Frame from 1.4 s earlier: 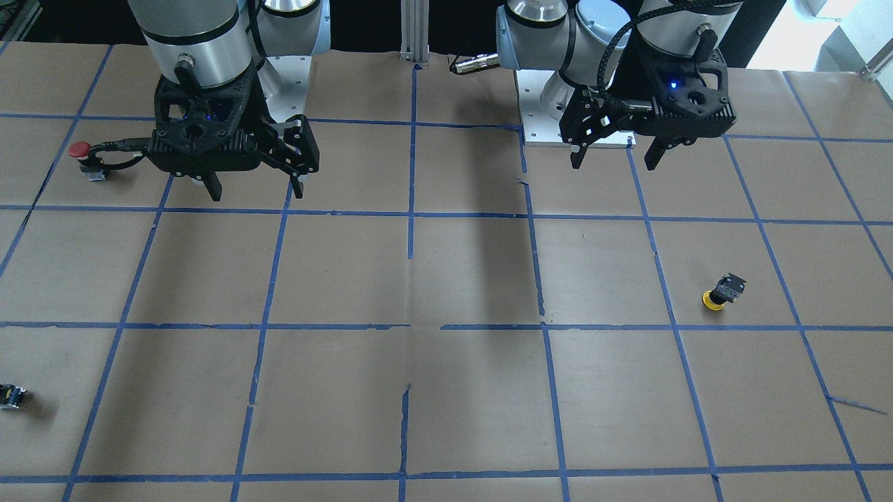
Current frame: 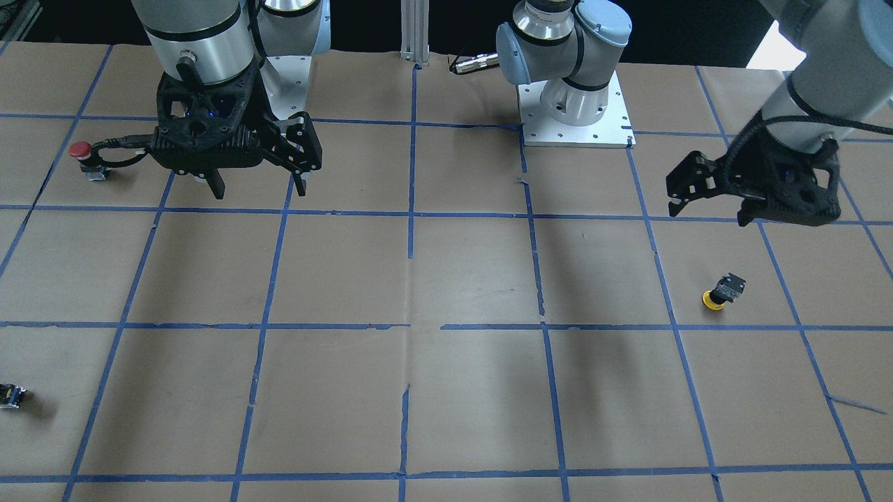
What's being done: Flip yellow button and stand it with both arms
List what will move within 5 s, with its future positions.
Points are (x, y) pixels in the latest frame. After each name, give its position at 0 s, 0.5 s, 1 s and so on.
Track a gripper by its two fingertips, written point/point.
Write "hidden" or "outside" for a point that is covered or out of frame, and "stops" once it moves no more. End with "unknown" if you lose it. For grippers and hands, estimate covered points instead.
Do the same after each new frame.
yellow push button: (723, 291) (723, 291) (723, 291) (723, 291) (723, 291) (713, 288) (696, 283) (679, 277) (595, 242) (468, 188) (429, 174)
robot's left gripper: (732, 220)/(669, 211) (768, 251)/(711, 237) (764, 273)/(713, 255) (755, 305)/(708, 282) (749, 308)/(704, 284) (744, 303)/(711, 286) (732, 304)/(712, 293) (690, 283)/(672, 271) (572, 228)/(558, 212) (473, 193)/(464, 173) (433, 185)/(428, 164)
robot's right gripper: (300, 192)/(226, 195) (301, 193)/(226, 196) (300, 193)/(226, 196) (300, 192)/(225, 195) (300, 192)/(226, 195) (300, 192)/(225, 195) (300, 193)/(226, 196) (297, 191)/(223, 194) (297, 191)/(223, 193) (295, 193)/(220, 196) (263, 199)/(207, 208)

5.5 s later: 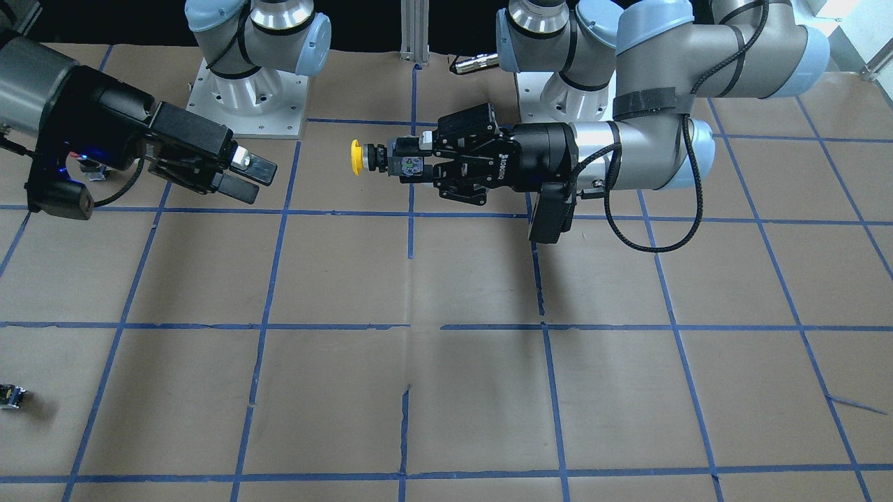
yellow push button: (388, 160) (364, 144) (353, 137) (351, 135) (350, 133) (326, 140) (286, 154) (246, 168) (217, 180) (198, 191) (150, 204)
robot's left gripper: (391, 167)/(388, 143) (366, 149)/(364, 123) (358, 150)/(356, 123) (357, 151)/(356, 124) (357, 147)/(355, 119) (356, 143)/(355, 113) (370, 148)/(367, 83) (436, 192)/(415, 142) (525, 249)/(478, 221) (613, 232)/(548, 220) (641, 210)/(572, 203)
robot's right gripper: (280, 172)/(268, 192) (288, 164)/(287, 188) (326, 142)/(320, 165) (325, 133)/(321, 156) (333, 136)/(330, 149) (333, 135)/(331, 146) (326, 136)/(324, 147) (227, 166)/(229, 178) (193, 187)/(177, 199) (205, 189)/(182, 205) (164, 200)/(145, 218)

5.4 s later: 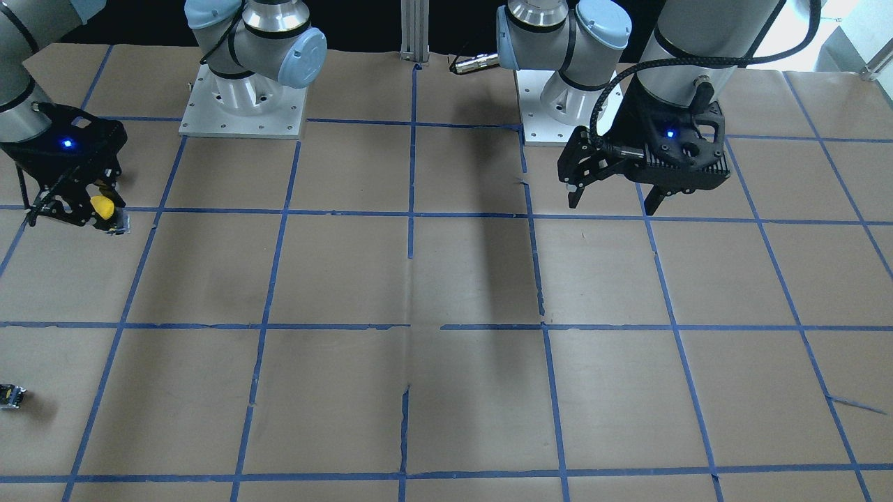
yellow push button: (110, 215) (74, 239) (37, 264) (41, 251) (57, 242) stops
robot's left gripper: (642, 211)/(573, 204) (642, 214)/(573, 208) (641, 214)/(572, 209) (640, 215)/(572, 210) (642, 214)/(573, 210) (642, 214)/(573, 210) (643, 214)/(574, 210) (644, 213)/(575, 210) (645, 213)/(575, 209) (645, 209)/(576, 206) (644, 192)/(576, 187)
robot's right gripper: (123, 208)/(109, 227) (68, 237)/(63, 258) (36, 255)/(42, 274) (36, 234)/(47, 249) (55, 225)/(68, 237) (55, 232)/(67, 244) (53, 230)/(72, 251) (35, 208)/(51, 244) (42, 190)/(41, 243) (141, 183)/(128, 250) (246, 179)/(212, 242)

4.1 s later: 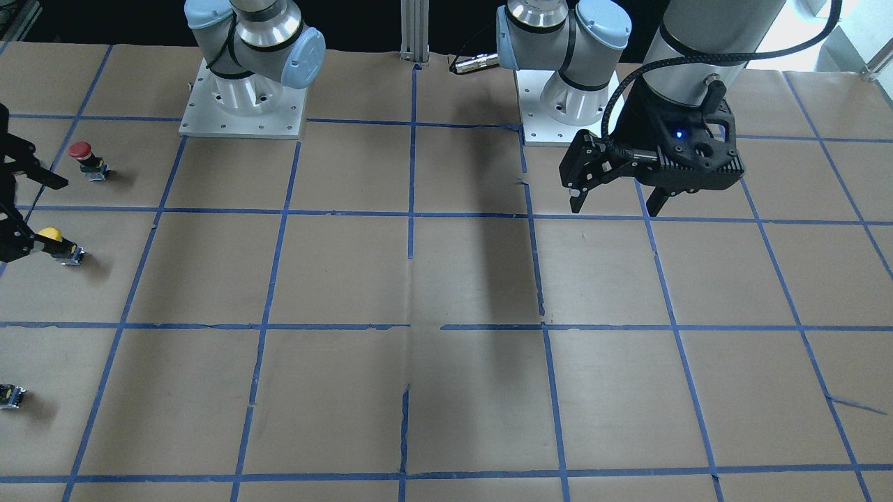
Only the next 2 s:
robot's left gripper: (645, 213)/(576, 209) (645, 205)/(576, 201) (644, 190)/(575, 184) stops
robot's right gripper: (62, 189)/(60, 247) (176, 181)/(156, 249) (263, 176)/(222, 236) (275, 160)/(208, 198) (266, 167)/(185, 178)

